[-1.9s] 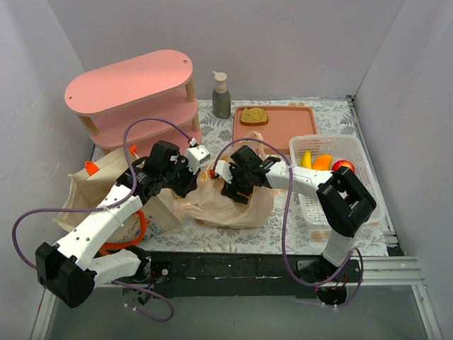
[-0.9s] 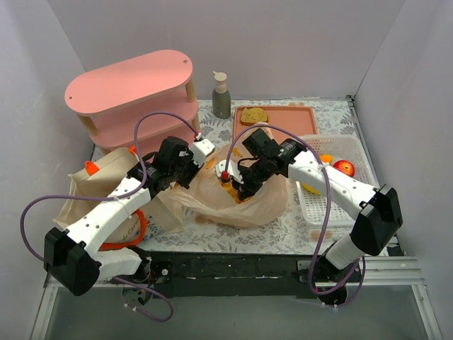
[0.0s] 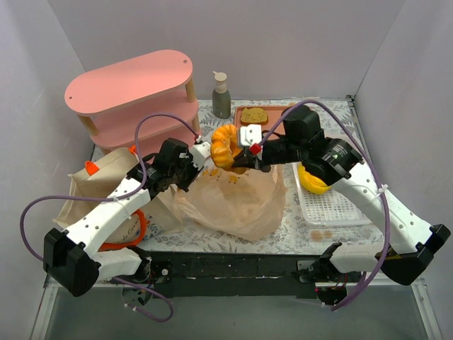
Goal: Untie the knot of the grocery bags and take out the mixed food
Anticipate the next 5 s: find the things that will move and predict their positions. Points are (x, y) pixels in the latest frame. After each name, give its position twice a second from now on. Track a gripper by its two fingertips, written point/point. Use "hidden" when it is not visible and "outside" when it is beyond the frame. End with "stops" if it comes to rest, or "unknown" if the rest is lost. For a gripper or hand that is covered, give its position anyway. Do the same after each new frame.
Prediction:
beige plastic grocery bag: (234, 200) (232, 200) (231, 200) (228, 197) (208, 168) (182, 132) (147, 110) (122, 132) (111, 157) (109, 152) (105, 184)
orange ring-shaped pastry: (229, 149) (270, 70) (291, 118) (289, 120) stops
canvas tote bag with orange handles: (117, 200) (117, 200) (117, 200) (117, 200) (117, 200) (117, 200) (117, 200) (149, 198) (192, 195) (211, 195) (211, 195)
orange Fox's candy packet: hidden hidden hidden hidden hidden hidden (136, 202) (167, 201) (208, 201) (228, 204) (228, 204)
purple candy packet: hidden hidden hidden hidden hidden hidden (132, 198) (161, 192) (199, 187) (219, 189) (220, 189)
red snack packet: hidden hidden hidden (110, 219) (110, 219) (110, 219) (110, 219) (141, 218) (181, 217) (200, 218) (200, 217)
robot's left gripper: (194, 179)/(195, 179) (192, 185)/(192, 186) (190, 186)/(191, 187) (187, 181)/(188, 181) (170, 152)/(170, 153) (135, 90)/(136, 91) (66, 29)/(68, 29) outside outside/(1, 98) outside outside/(6, 135)
robot's right gripper: (231, 162)/(231, 162) (268, 78)/(268, 78) (286, 116)/(287, 116) (268, 95)/(285, 80) (267, 142)/(277, 122) (256, 174)/(259, 152) (192, 206)/(187, 184) (151, 197)/(151, 197) (233, 181)/(233, 181) (251, 190)/(251, 190) (255, 192)/(255, 191)

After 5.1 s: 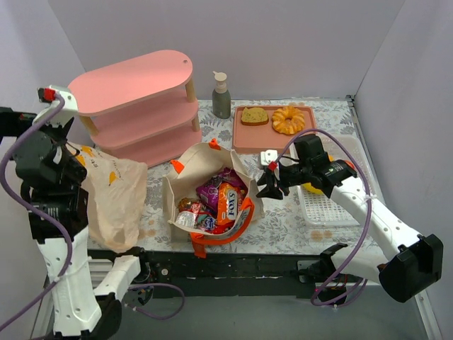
beige plastic grocery bag: (106, 195) (87, 170) (88, 186) (92, 191) (100, 190) (110, 196) (110, 203) (110, 203) (110, 202) stops
robot's left gripper: outside/(28, 127) (93, 96)/(98, 98) (66, 151)/(71, 152) (87, 93)/(119, 102) (106, 145)/(119, 148) (96, 170)/(121, 177) (132, 148)/(153, 155) (138, 145)/(158, 152) (141, 142)/(161, 151) (141, 138)/(161, 147) (144, 122)/(163, 132)
robot's right gripper: (256, 195)/(255, 185) (248, 154)/(251, 135) (219, 157)/(219, 141) (213, 172)/(212, 158) (215, 171)/(214, 157) (212, 174)/(210, 161) (215, 190)/(207, 174) (219, 192)/(212, 176) (222, 188)/(219, 180) (233, 196)/(230, 190) (235, 193)/(232, 188)

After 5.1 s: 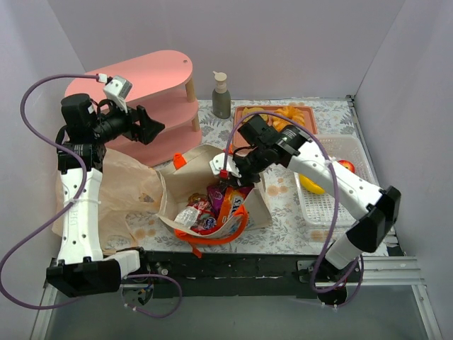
canvas tote bag with orange handles: (214, 195) (226, 199) (231, 201) (231, 201) (231, 201) (230, 198) (229, 194) stops
orange Fox's candy packet: (231, 205) (242, 209) (246, 213) (247, 215) (247, 217) (240, 206) (235, 175) (233, 117) (223, 109) (183, 86) (116, 45)
purple candy packet: (226, 195) (239, 197) (242, 198) (242, 200) (241, 203) (238, 197) (241, 193) stops
red snack packet: (200, 215) (211, 218) (215, 219) (215, 219) (215, 219) (217, 217) (221, 215) stops
robot's left gripper: (146, 115)/(164, 124) (148, 116)/(166, 125) (153, 124)/(170, 134) (154, 126)/(172, 136) (155, 126)/(172, 136) (155, 126)/(172, 136) (159, 127)/(174, 136) (168, 110)/(182, 123) (212, 110)/(223, 129) (221, 118)/(222, 120) (151, 53)/(155, 52)
robot's right gripper: (233, 189)/(231, 184) (230, 183)/(228, 168) (235, 200)/(231, 192) (251, 210)/(247, 202) (258, 219)/(250, 201) (252, 206)/(252, 205) (244, 182)/(243, 181) (236, 112)/(236, 110) (227, 112)/(227, 111) (228, 117)/(236, 100) (261, 103)/(275, 90)

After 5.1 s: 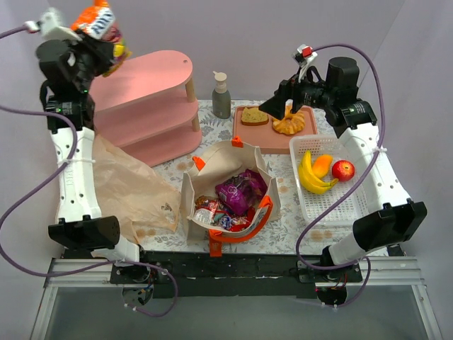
orange Fox's candy packet: (103, 37) (115, 59) (110, 69) (106, 79) (110, 81) (117, 79) (125, 73) stops
robot's left gripper: (111, 45)/(114, 43) (118, 65)/(119, 61) (113, 81)/(115, 63) (97, 83)/(110, 64) (103, 86)/(112, 79) (116, 86)/(116, 85) (122, 83)/(123, 82) (114, 86)/(118, 83) (87, 87)/(109, 80) (92, 57)/(117, 62) (106, 54)/(126, 62)
robot's right gripper: (260, 106)/(274, 93) (258, 119)/(272, 108) (254, 123)/(267, 110) (253, 123)/(266, 110) (252, 122)/(265, 109) (252, 126)/(265, 113) (252, 126)/(265, 113) (252, 126)/(264, 113) (243, 136)/(251, 118) (237, 197)/(229, 174) (245, 193)/(241, 184)

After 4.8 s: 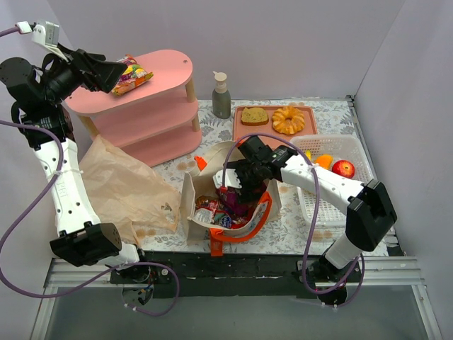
purple candy packet: (241, 195) (241, 192) (232, 151) (238, 144) (240, 141) (238, 144) (235, 144) (224, 140) (197, 130) (181, 125) (172, 121)
robot's left gripper: (104, 56)/(125, 63) (110, 52)/(128, 60) (128, 52)/(142, 61) (194, 84)/(205, 93) (215, 118)/(226, 125) (217, 133)/(227, 138) (222, 139)/(230, 144) (219, 139)/(220, 139) (192, 130)/(193, 131) (173, 121)/(175, 121) (167, 117)/(169, 118)
robot's right gripper: (244, 198)/(236, 176) (243, 185)/(243, 185) (243, 146)/(243, 146) (246, 142)/(246, 142) (246, 142)/(246, 142) (242, 147)/(242, 147) (238, 144)/(238, 144) (240, 153)/(236, 140) (249, 125)/(253, 107) (245, 126)/(248, 107) (244, 126)/(247, 108)

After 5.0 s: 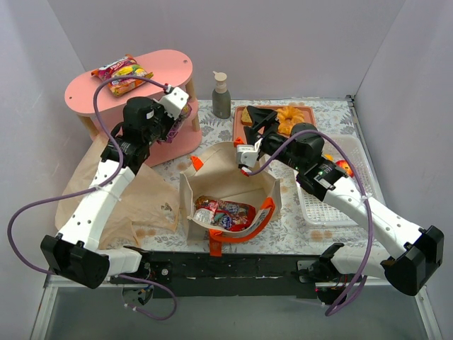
purple candy packet: (172, 121) (172, 114) (167, 118) (158, 119) (155, 124) (146, 121) (144, 117) stops
robot's left gripper: (168, 116)/(169, 117) (170, 116)/(171, 118) (168, 126)/(168, 127) (159, 124)/(160, 126) (157, 130)/(158, 131) (146, 125)/(148, 131) (147, 121)/(148, 122) (143, 115)/(150, 127) (148, 126)/(165, 147) (200, 119)/(217, 141) (213, 155)/(217, 158)
robot's right gripper: (244, 126)/(247, 108) (244, 127)/(247, 108) (245, 131)/(249, 113) (245, 132)/(249, 113) (245, 134)/(249, 115) (245, 136)/(247, 118) (241, 138)/(243, 120) (242, 139)/(244, 120) (238, 144)/(241, 124) (239, 171)/(243, 151) (250, 192)/(251, 173)

